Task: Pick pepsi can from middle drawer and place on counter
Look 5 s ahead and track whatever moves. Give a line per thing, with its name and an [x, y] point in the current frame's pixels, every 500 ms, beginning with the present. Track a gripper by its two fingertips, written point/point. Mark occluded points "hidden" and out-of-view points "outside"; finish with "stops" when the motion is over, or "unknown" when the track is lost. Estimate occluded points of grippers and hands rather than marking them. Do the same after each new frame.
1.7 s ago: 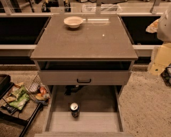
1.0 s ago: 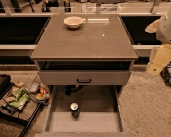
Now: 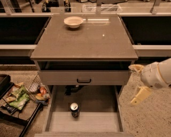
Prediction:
blue pepsi can: [75, 110] [75, 110] [75, 110] [75, 110] [75, 110] [75, 110] [75, 110] [74, 110] [72, 110] [75, 107] [89, 97]
robot gripper: [129, 67]/[131, 105] [124, 75]/[119, 109] [123, 78]/[115, 111] [114, 85]/[105, 117] [104, 90]/[95, 118] [94, 93]/[85, 119] [85, 99]/[77, 124] [78, 104]/[71, 122] [74, 105]/[68, 118] [76, 102]/[71, 112] [90, 92]/[84, 102]

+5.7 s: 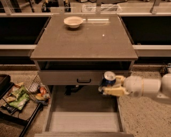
blue pepsi can: [107, 83] [107, 53] [97, 38] [85, 35] [83, 37] [83, 37] [83, 37] [82, 38] stops
robot gripper: [107, 79]/[102, 90] [108, 48]/[101, 58] [97, 33]/[91, 42] [84, 31]/[79, 39] [82, 35]/[77, 42] [82, 35]/[77, 42] [82, 35]/[77, 42] [87, 33]/[75, 49] outside outside outside

